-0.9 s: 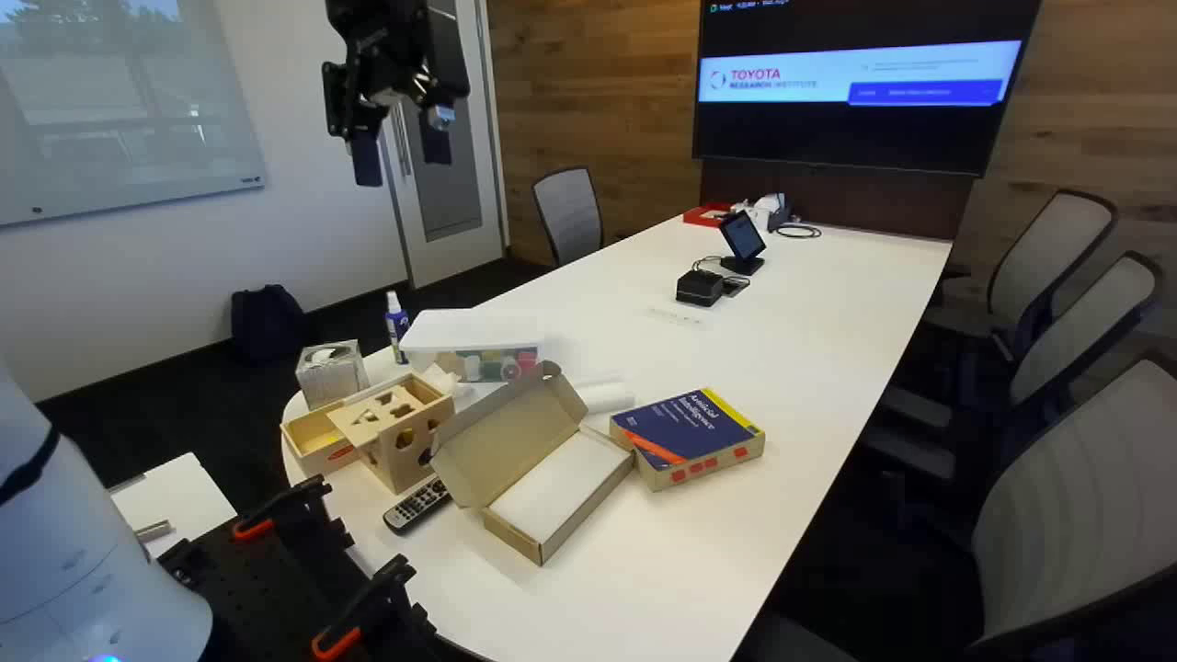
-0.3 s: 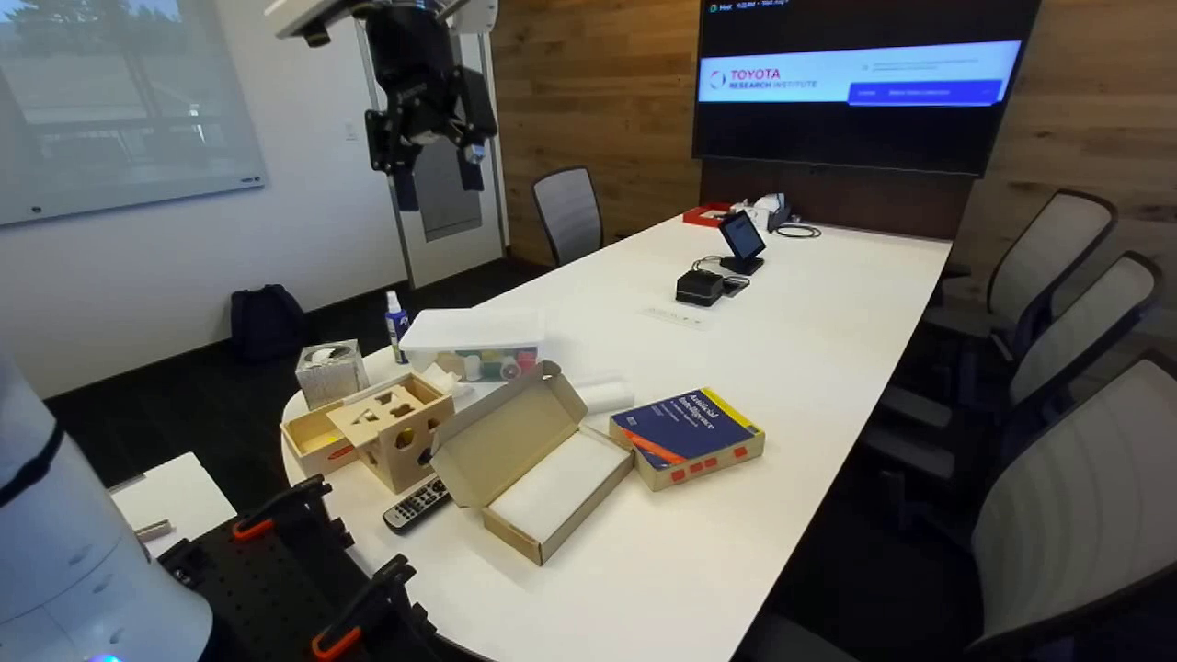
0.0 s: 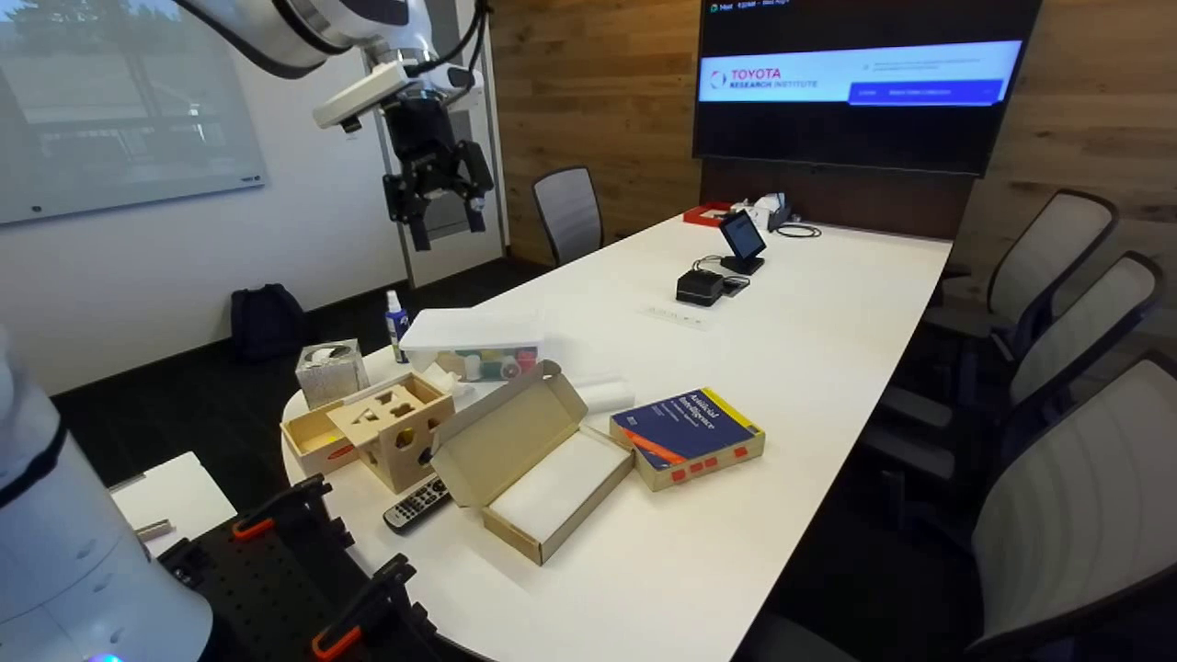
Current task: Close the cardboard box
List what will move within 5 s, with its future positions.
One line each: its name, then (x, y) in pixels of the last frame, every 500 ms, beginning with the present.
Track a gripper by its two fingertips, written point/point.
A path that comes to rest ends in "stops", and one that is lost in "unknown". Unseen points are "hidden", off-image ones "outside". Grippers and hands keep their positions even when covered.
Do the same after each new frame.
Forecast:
brown cardboard box: (533, 463) (533, 463) (533, 463) (533, 463) (533, 463) (532, 459) (535, 458) (559, 481) (564, 467) (569, 453) (573, 444)
blue and yellow textbook: (686, 436) (686, 436) (686, 436) (686, 436) (686, 436) (686, 436) (686, 436) (690, 433) (695, 423) (699, 414) (703, 406)
gripper: (477, 234)/(426, 250) (459, 308)/(424, 321) (462, 378)/(437, 385) (498, 410)/(474, 412) (511, 413)/(496, 414) (507, 416)/(504, 417) (516, 412)/(515, 412) (535, 436)/(533, 435) (552, 427)/(551, 427) (556, 408)/(555, 407) (548, 397)/(546, 396)

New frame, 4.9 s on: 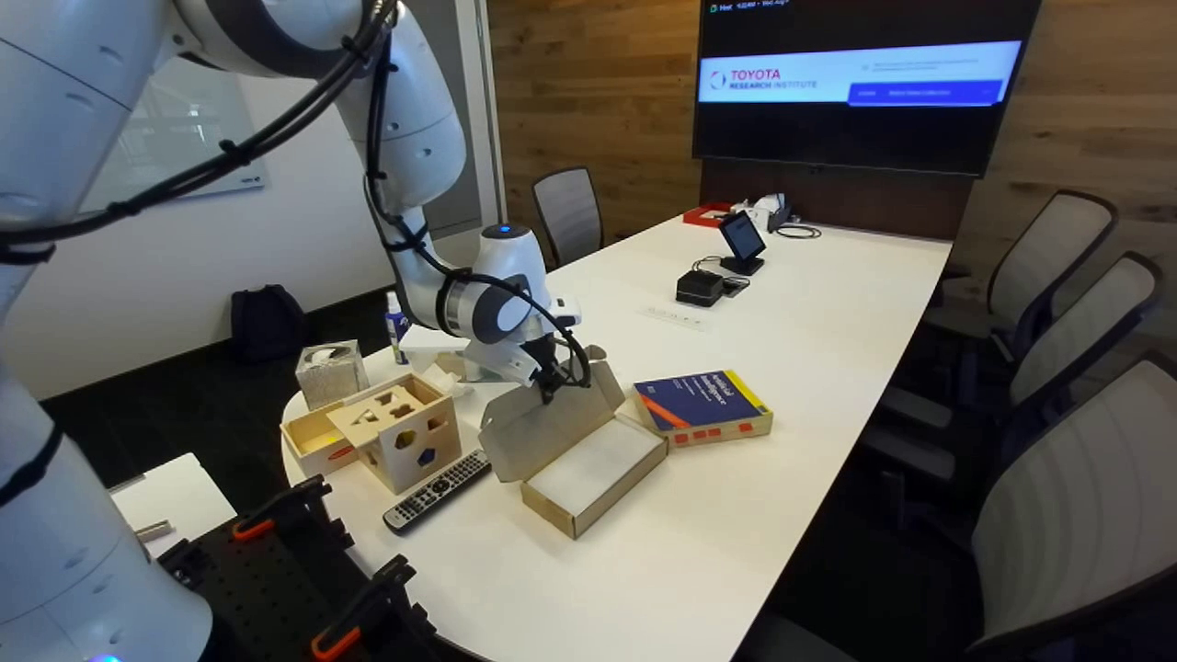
brown cardboard box: (572, 443) (577, 445) (582, 451) (587, 463) (582, 472) (553, 491) (537, 500) (530, 498) stops
gripper: (549, 399)/(547, 399) (555, 396)/(553, 395) (581, 408)/(579, 407) (605, 439)/(603, 437) (603, 452)/(601, 451) (582, 491)/(564, 482) (578, 506)/(545, 490) (563, 510)/(533, 497) (561, 506)/(531, 496) (574, 487)/(543, 481) (602, 389)/(567, 397)

